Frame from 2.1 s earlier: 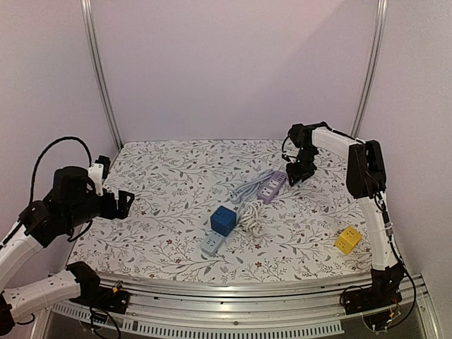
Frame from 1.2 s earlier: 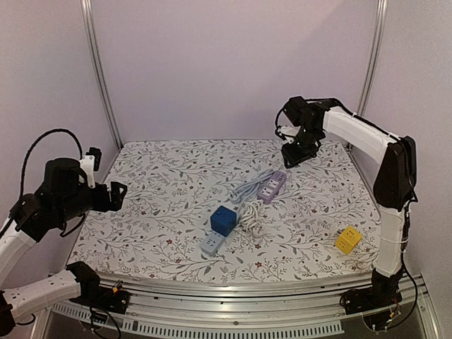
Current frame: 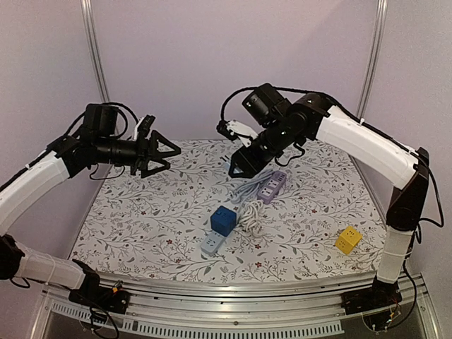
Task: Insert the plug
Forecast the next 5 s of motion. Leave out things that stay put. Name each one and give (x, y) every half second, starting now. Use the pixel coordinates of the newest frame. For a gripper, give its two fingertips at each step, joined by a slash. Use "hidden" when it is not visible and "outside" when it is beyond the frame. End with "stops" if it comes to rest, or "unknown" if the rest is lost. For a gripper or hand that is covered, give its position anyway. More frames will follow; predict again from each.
light blue plug: (234, 168) (216, 165) (211, 165) (208, 170) (207, 169) (206, 169) (206, 170) (206, 167) (205, 133) (199, 109) (192, 98)
robot's left gripper: (169, 165)/(179, 151) (190, 172)/(197, 157) (191, 170)/(198, 157) (193, 167)/(197, 153) (198, 169)/(202, 158) (201, 165)/(204, 155) (203, 166)/(205, 161) (204, 165)/(206, 159) (200, 131)/(200, 123) (195, 106)/(192, 97) (187, 97)/(182, 89)
robot's right gripper: (230, 176)/(239, 168) (214, 174)/(222, 164) (209, 174)/(218, 164) (208, 180)/(217, 169) (206, 177)/(214, 167) (203, 177)/(212, 167) (205, 178)/(213, 168) (203, 179)/(217, 163) (204, 149)/(228, 126) (196, 133)/(218, 110) (188, 116)/(206, 95)

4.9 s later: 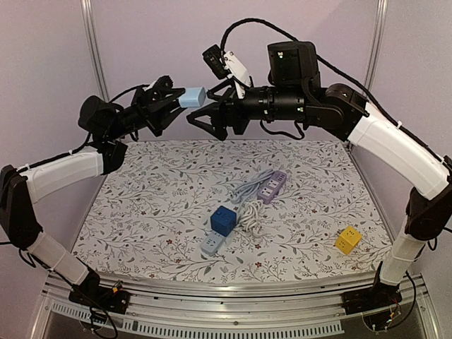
light blue plug: (192, 97) (193, 99) (198, 107) (200, 112) (199, 123) (207, 140) (218, 155) (219, 168) (213, 197) (205, 215) (206, 229)
robot's left gripper: (188, 99)/(183, 91) (191, 100)/(185, 92) (196, 108)/(191, 100) (197, 113)/(193, 105) (204, 132)/(193, 107) (192, 156)/(184, 123) (153, 175)/(162, 150) (112, 192)/(134, 179) (88, 208)/(113, 197) (84, 204)/(108, 192) (90, 202)/(113, 191)
robot's right gripper: (188, 119)/(207, 96) (189, 118)/(206, 96) (192, 118)/(204, 100) (195, 119)/(203, 107) (195, 129)/(203, 118) (204, 145)/(214, 136) (215, 154)/(225, 147) (214, 172)/(225, 166) (208, 202)/(220, 196) (200, 218)/(212, 212) (203, 232)/(212, 224)

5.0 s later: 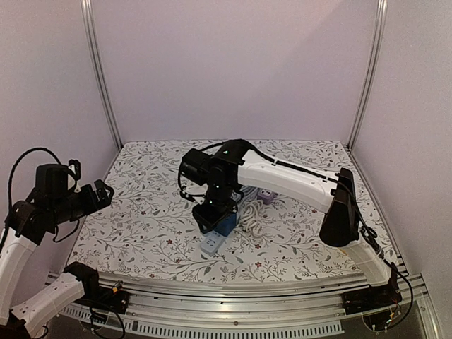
light blue plug: (206, 229) (206, 233) (205, 238) (205, 239) (208, 242) (208, 241) (210, 239) (211, 239) (218, 240) (229, 240) (228, 240)
light blue power strip: (220, 232) (220, 232) (220, 232) (220, 232) (220, 232) (221, 232) (222, 230) (222, 230) (226, 231) (232, 234) (232, 234)
robot's right gripper: (203, 232)/(212, 224) (206, 236)/(213, 227) (203, 241)/(211, 232) (204, 242)/(212, 233) (207, 244)/(215, 235) (208, 242)/(216, 233) (211, 239)/(219, 230) (212, 240)/(220, 231) (226, 245)/(234, 236) (232, 242)/(239, 232) (231, 243)/(236, 233)

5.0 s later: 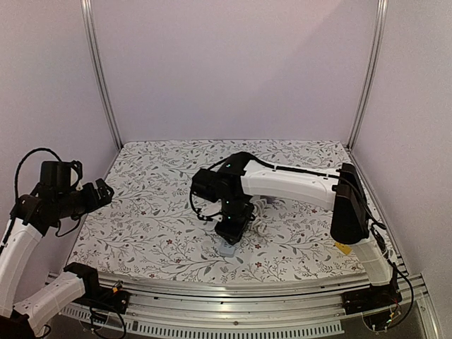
robot's right gripper: (231, 244)/(237, 233) (223, 242)/(227, 231) (226, 246)/(231, 235) (229, 246)/(233, 235) (228, 245)/(232, 235) (227, 245)/(231, 234) stops

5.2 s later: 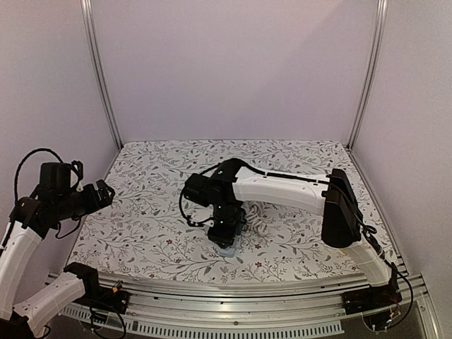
robot's right gripper: (224, 247)/(228, 235) (218, 247)/(227, 226) (217, 216)/(233, 187) (264, 186)/(293, 176) (316, 215)/(345, 206) (327, 233)/(353, 219) (329, 240)/(353, 227) (331, 244)/(353, 231) (337, 242)/(350, 235) (330, 233)/(339, 229) (328, 235)/(338, 231)

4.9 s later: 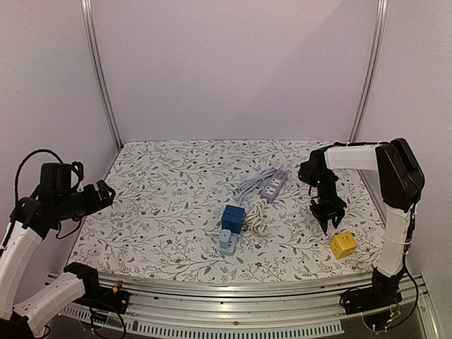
yellow cube socket: (343, 245) (344, 246) (345, 246) (337, 239) (308, 222) (290, 216) (290, 216) (290, 216) (290, 216) (291, 215) (284, 201)
robot's left gripper: (92, 204)/(115, 193) (93, 205)/(115, 193) (93, 205)/(115, 193) (93, 205)/(115, 193) (93, 205)/(115, 193) (93, 205)/(115, 193) (93, 205)/(116, 194) (95, 206)/(118, 195) (96, 206)/(119, 195) (97, 207)/(120, 196) (96, 189)/(119, 179)
robot's right gripper: (326, 232)/(336, 228) (333, 240)/(344, 235) (338, 239)/(345, 235) (336, 232)/(341, 230) (289, 210)/(293, 209) (276, 210)/(289, 203) (282, 207)/(308, 198) (279, 211)/(303, 205) (277, 212)/(296, 206) (284, 216)/(298, 210) (280, 206)/(294, 200)

